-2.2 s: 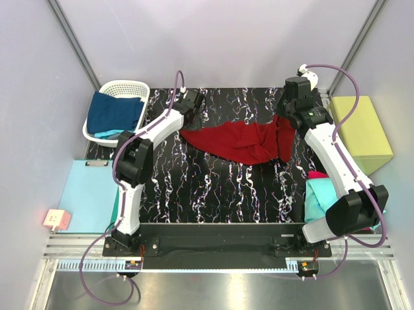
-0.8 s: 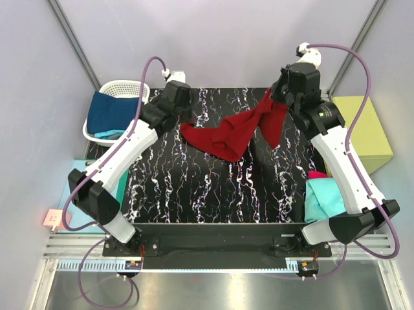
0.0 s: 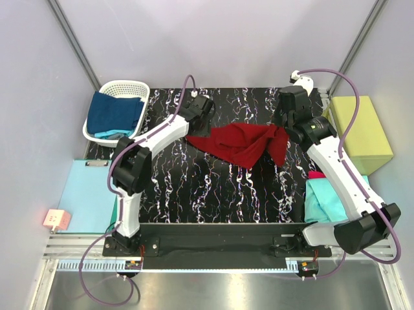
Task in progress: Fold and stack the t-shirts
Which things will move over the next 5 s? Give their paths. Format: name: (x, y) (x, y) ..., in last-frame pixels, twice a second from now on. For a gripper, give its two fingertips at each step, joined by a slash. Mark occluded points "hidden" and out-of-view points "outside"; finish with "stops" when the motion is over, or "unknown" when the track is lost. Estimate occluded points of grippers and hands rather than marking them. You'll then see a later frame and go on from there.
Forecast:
red t-shirt: (243, 143) (242, 143) (241, 143) (232, 130) (222, 115) (220, 113) (226, 113) (219, 103) (213, 96) (221, 104) (244, 119)
left gripper: (197, 135)/(209, 136) (186, 128)/(196, 129) (180, 129)/(186, 129) (165, 108)/(168, 110) (150, 79)/(152, 82) (147, 74)/(149, 77) (130, 65)/(133, 68) (119, 53)/(122, 56) (122, 52)/(125, 55) (132, 60)/(136, 67) (142, 55)/(154, 85)
right gripper: (276, 125)/(279, 127) (275, 125)/(278, 127) (275, 126)/(278, 127) (279, 102)/(280, 104) (282, 70)/(281, 74) (283, 67)/(282, 71) (299, 51)/(297, 56) (305, 40)/(303, 44) (300, 43)/(298, 47) (292, 53)/(290, 57) (285, 64)/(283, 68)

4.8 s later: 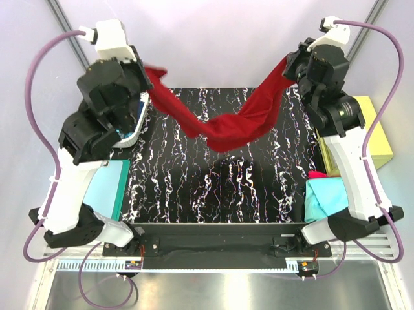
red t-shirt: (228, 114) (266, 127) (258, 129) (257, 130) (257, 130) (257, 129) (250, 124) (214, 118) (223, 121) (242, 112) (249, 107)
left gripper: (136, 57)/(149, 84) (149, 53)/(160, 86) (180, 117)/(194, 118) (197, 136)/(210, 136) (204, 150)/(216, 150) (205, 151)/(211, 151) (194, 121)/(198, 122) (161, 64)/(163, 67) (145, 67)/(148, 71) (139, 69)/(142, 72) (133, 67)/(136, 70)
right gripper: (289, 59)/(287, 63) (280, 72)/(278, 75) (277, 74)/(276, 77) (280, 78)/(279, 82) (280, 78)/(279, 82) (280, 78)/(279, 82) (280, 78)/(278, 82) (286, 72)/(284, 76) (303, 57)/(301, 61) (315, 36)/(313, 40) (330, 8)/(328, 13)

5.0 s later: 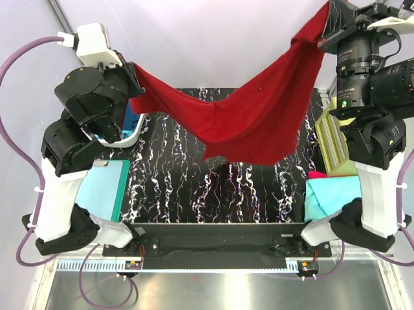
red t-shirt: (250, 107) (244, 108) (239, 109) (233, 109) (226, 105) (220, 95) (222, 118) (225, 125) (229, 109) (208, 104) (210, 120)
left gripper: (132, 67)/(135, 70) (142, 70)/(144, 72) (152, 73)/(154, 75) (161, 74)/(163, 76) (160, 64)/(162, 66) (150, 46)/(152, 49) (150, 57)/(152, 61) (168, 64)/(170, 67) (169, 60)/(171, 63) (170, 70)/(173, 73) (165, 81)/(168, 84)
right gripper: (332, 6)/(330, 12) (315, 18)/(313, 22) (298, 29)/(296, 33) (281, 38)/(279, 42) (269, 33)/(267, 37) (278, 16)/(276, 20) (271, 22)/(269, 26) (267, 34)/(265, 38) (257, 39)/(255, 42) (249, 50)/(248, 54) (257, 59)/(255, 63)

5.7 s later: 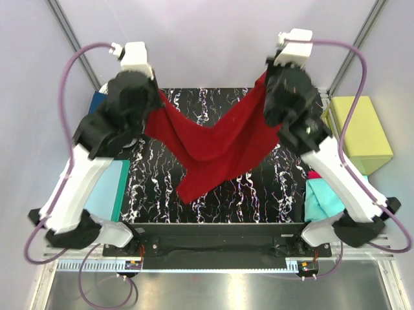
red t-shirt: (215, 144) (211, 142) (207, 139) (205, 140) (203, 148) (202, 154) (209, 165) (214, 174) (211, 173) stops
left gripper: (158, 96)/(160, 98) (164, 97)/(167, 99) (170, 99)/(174, 99) (176, 115)/(179, 115) (178, 154)/(181, 156) (173, 185)/(179, 186) (175, 182)/(185, 183) (176, 177)/(190, 178) (172, 160)/(186, 159) (165, 158)/(179, 156) (165, 158)/(179, 157)
right gripper: (268, 72)/(267, 76) (257, 79)/(257, 83) (246, 87)/(247, 89) (238, 104)/(240, 107) (237, 141)/(239, 144) (238, 172)/(242, 178) (232, 166)/(241, 169) (225, 158)/(239, 159) (211, 136)/(224, 136) (200, 125)/(213, 126) (194, 136)/(208, 136)

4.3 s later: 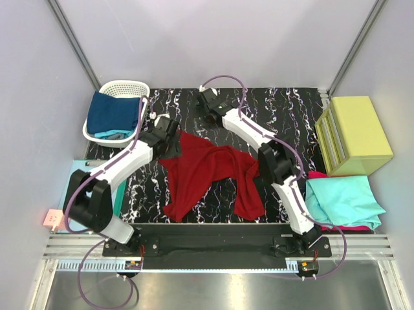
red t-shirt: (209, 172) (209, 172) (209, 171) (215, 164) (228, 146) (228, 146) (227, 147) (227, 147) (218, 136) (213, 129) (213, 129)
left gripper: (165, 158)/(179, 156) (165, 158)/(179, 156) (165, 160)/(179, 158) (164, 162)/(180, 159) (165, 162)/(180, 160) (181, 151)/(196, 150) (186, 139)/(198, 138) (184, 136)/(192, 136) (167, 113)/(172, 113) (166, 109)/(175, 108) (176, 120)/(190, 118)
right gripper: (202, 121)/(214, 121) (195, 134)/(209, 135) (196, 138)/(206, 138) (208, 132)/(213, 132) (232, 113)/(236, 113) (233, 117)/(237, 117) (235, 119)/(239, 119) (235, 121)/(239, 121) (247, 117)/(252, 118) (243, 116)/(251, 117) (220, 124)/(235, 124)

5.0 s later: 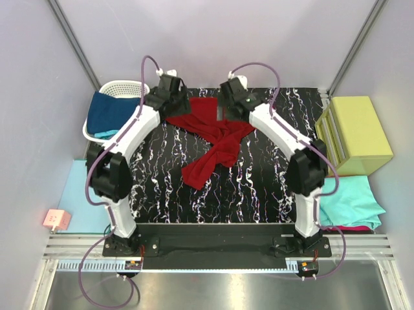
red t-shirt: (213, 129) (214, 129) (215, 130) (217, 131) (223, 139) (237, 162) (238, 166) (238, 169) (239, 169) (245, 168) (249, 169)
left gripper: (175, 115)/(189, 113) (181, 150)/(196, 150) (182, 152)/(196, 151) (182, 154)/(197, 153) (184, 151)/(199, 150) (188, 141)/(202, 141) (188, 150)/(203, 150) (189, 157)/(204, 157) stops
right gripper: (219, 119)/(234, 120) (229, 151)/(243, 151) (233, 159)/(244, 159) (237, 166)/(245, 167) (244, 179)/(251, 180) (255, 196)/(265, 197) (239, 179)/(256, 180) (230, 168)/(248, 169) (239, 169)/(246, 169) (250, 159)/(256, 159) (257, 156)/(263, 156)

